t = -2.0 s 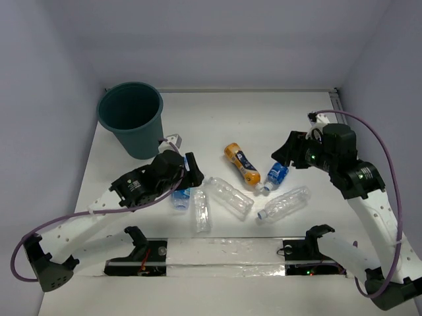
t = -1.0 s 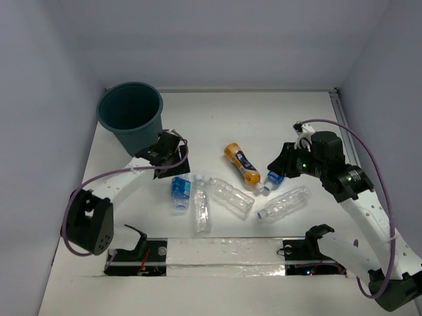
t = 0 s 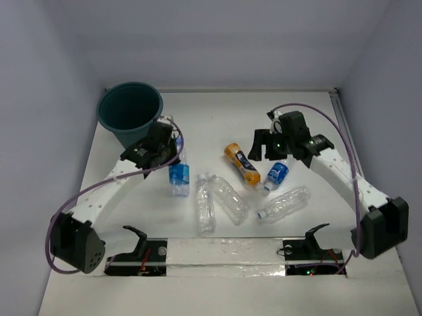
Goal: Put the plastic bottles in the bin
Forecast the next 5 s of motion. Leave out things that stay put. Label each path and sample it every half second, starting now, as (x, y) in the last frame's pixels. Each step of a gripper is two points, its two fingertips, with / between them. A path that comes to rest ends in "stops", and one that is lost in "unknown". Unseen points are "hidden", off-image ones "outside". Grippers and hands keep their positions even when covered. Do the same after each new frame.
water bottle with light blue label and blue cap: (179, 168) (144, 85) (122, 91) (134, 121) hidden (137, 125) (137, 125) (137, 125) (133, 126) (129, 126) (129, 126)
orange bottle: (243, 165) (243, 165) (243, 166) (246, 160) (222, 98) (156, 81) (147, 88) (153, 96) (137, 96) (144, 113) (142, 114)
left gripper: (178, 146)/(179, 161) (134, 72)/(140, 90) (112, 78)/(121, 86) (127, 71)/(84, 81) (111, 84)/(137, 105) (156, 151)/(178, 173) (179, 164)/(198, 188) (186, 167)/(202, 191) (188, 167)/(203, 192) (193, 167)/(206, 192) (192, 162)/(201, 185)
right gripper: (249, 158)/(269, 159) (237, 152)/(255, 149) (233, 157)/(251, 153) (236, 147)/(249, 147) (216, 76)/(231, 86) (160, 59)/(173, 72) (155, 65)/(167, 80) (160, 75)/(169, 91) (156, 80)/(168, 93) (193, 106)/(198, 119) (220, 190)/(236, 188)

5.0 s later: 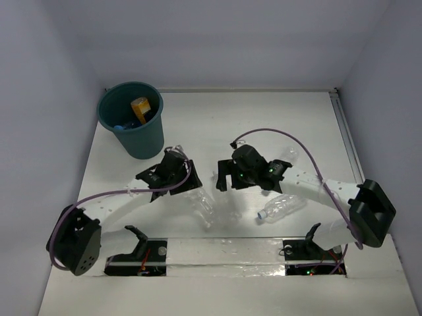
orange bottle: (142, 114) hidden (142, 114) (140, 113) (138, 115) (136, 117) hidden (132, 116) stops
clear bottle with white cap: (198, 199) (186, 139) (125, 98) (144, 120) hidden hidden hidden (136, 123) stops
clear bottle with white cap: (227, 197) (229, 197) (231, 191) (190, 112) (172, 96) (153, 84) (142, 105) stops
water bottle with dark blue label: (280, 171) (280, 171) (280, 171) (280, 171) (280, 171) (280, 171) (280, 171) (280, 171) (280, 171) (279, 171) (262, 158)
left gripper: (192, 162)/(201, 185) (167, 101)/(183, 129) (123, 79)/(65, 74) (125, 80)/(60, 75) (121, 82)/(107, 90) (118, 83)/(148, 101) (122, 80)/(152, 100) (240, 126)/(245, 141) (287, 130)/(284, 156) (293, 136)/(290, 162) (274, 129)/(273, 151)
right gripper: (220, 190)/(236, 188) (220, 194)/(233, 192) (219, 193)/(233, 190) (177, 107)/(195, 119) (161, 89)/(174, 101) (146, 74)/(155, 88) (150, 88)/(160, 106) (284, 135)/(291, 150) (292, 173)/(305, 191) (289, 182)/(303, 204) (288, 180)/(303, 205)

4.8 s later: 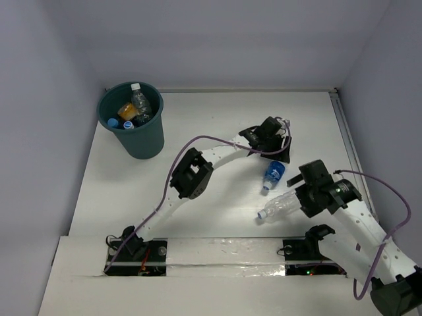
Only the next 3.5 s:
water bottle with dark blue label: (276, 169) (241, 143) (204, 117) (162, 101) (131, 103) (119, 105) stops
clear bottle with blue and white cap: (285, 203) (284, 203) (277, 194) (259, 166) (226, 120) (195, 102) (163, 102) (136, 102)
left gripper: (291, 138)/(289, 162) (249, 117)/(251, 136) (196, 85)/(213, 106) (148, 67)/(157, 84) (128, 72)/(93, 78) (112, 71)/(81, 78) (98, 68)/(103, 84) (84, 65)/(123, 89)
right gripper: (288, 184)/(301, 207) (288, 176)/(306, 201) (280, 173)/(295, 193) (260, 148)/(274, 165) (225, 105)/(238, 118) (191, 92)/(204, 104) (157, 98)/(171, 113) (129, 101)/(142, 117)

